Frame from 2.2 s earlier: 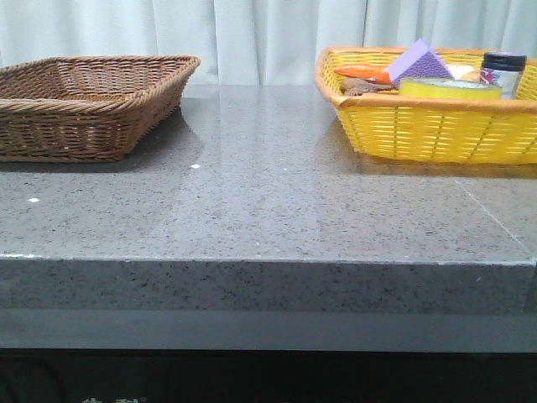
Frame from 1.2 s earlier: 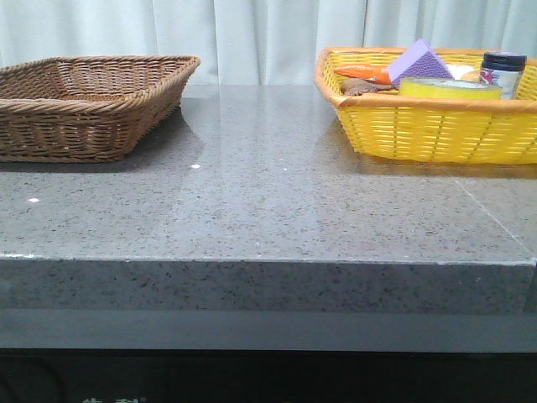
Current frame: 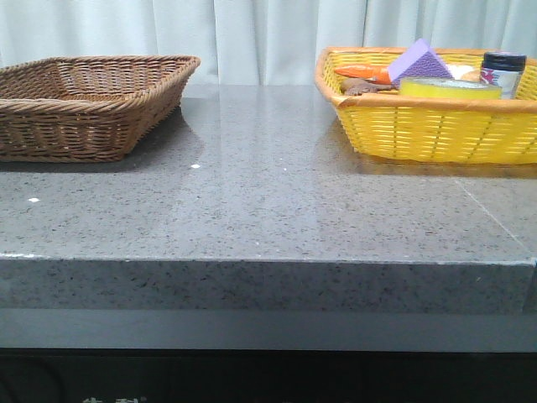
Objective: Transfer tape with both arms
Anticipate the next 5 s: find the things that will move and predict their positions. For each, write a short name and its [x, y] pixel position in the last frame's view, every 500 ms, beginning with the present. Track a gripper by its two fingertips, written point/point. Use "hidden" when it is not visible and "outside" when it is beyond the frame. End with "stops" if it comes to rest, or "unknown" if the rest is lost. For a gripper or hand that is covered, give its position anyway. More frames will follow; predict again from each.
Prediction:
yellow tape roll: [451, 102] [451, 102] [451, 102] [451, 102] [451, 102] [456, 104] [471, 45] [367, 29] [239, 70] [220, 159] [219, 171]
robot's right gripper: outside outside outside outside [409, 56]/[456, 56] [411, 96]/[429, 95] [421, 56]/[438, 56] outside [183, 52]/[207, 50] [166, 168]/[192, 158] outside

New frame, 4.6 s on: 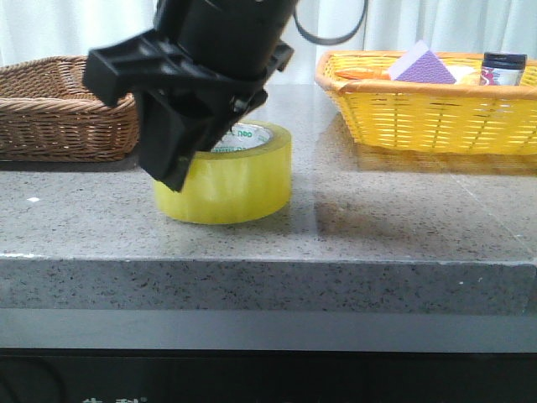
yellow tape roll: [219, 171] [219, 171] [219, 171] [219, 171] [219, 171] [219, 171] [217, 170] [214, 168] [220, 108] [192, 25] [98, 34]
robot's left gripper: outside outside outside outside outside outside/[36, 74] [124, 143]/[192, 129] [150, 159]/[190, 151] [156, 143]/[173, 140] [150, 3]/outside outside
robot's right gripper: [160, 164]/[193, 152] outside outside outside outside stops

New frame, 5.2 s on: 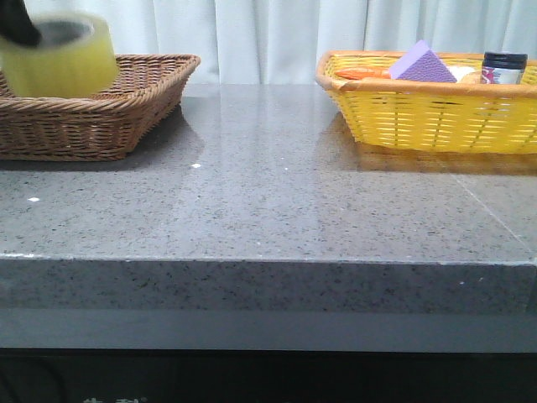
yellow tape roll: [59, 57] [62, 99] stops
robot's left gripper: [11, 43]/[26, 42] [7, 64]/[38, 63] outside outside stops

